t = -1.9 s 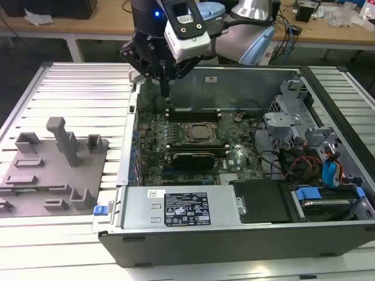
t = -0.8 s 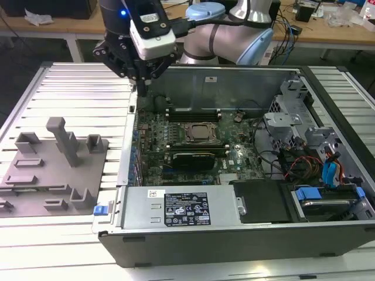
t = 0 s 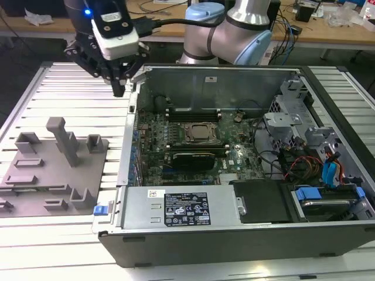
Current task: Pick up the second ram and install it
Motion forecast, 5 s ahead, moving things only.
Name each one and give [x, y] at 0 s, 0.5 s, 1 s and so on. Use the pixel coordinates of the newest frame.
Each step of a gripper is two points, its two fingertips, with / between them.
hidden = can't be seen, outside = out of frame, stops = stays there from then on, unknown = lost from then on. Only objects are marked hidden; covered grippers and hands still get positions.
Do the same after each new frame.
black robot gripper: [118, 97]/[120, 95] [102, 97]/[104, 95] [86, 97]/[88, 95] [66, 97]/[69, 95] [45, 97]/[48, 95] [23, 98]/[26, 95] [10, 107]/[13, 104] [0, 116]/[3, 113] [0, 124]/[4, 120] [0, 127]/[4, 124] [0, 129]/[3, 125]

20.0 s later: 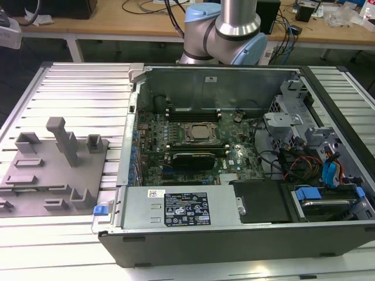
black robot gripper: outside outside [1, 135]/[2, 131] [3, 140]/[6, 136] [6, 146]/[9, 142] [8, 149]/[12, 146] [8, 152]/[14, 145] [10, 157]/[17, 147] [16, 165]/[22, 154] [18, 168]/[24, 157] [20, 170]/[26, 159]

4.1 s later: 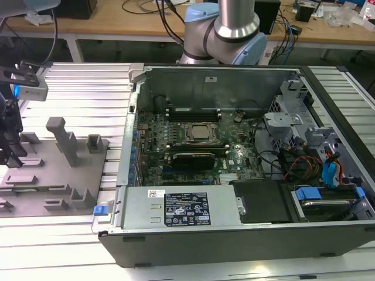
black robot gripper: [17, 167]/[23, 155] [19, 169]/[24, 157] [20, 171]/[26, 159] [22, 173]/[27, 161] [24, 175]/[29, 163] [25, 177]/[30, 166] [26, 180]/[32, 168] [26, 185]/[32, 173] [28, 190]/[33, 178] [30, 194]/[35, 183] [31, 193]/[35, 184]

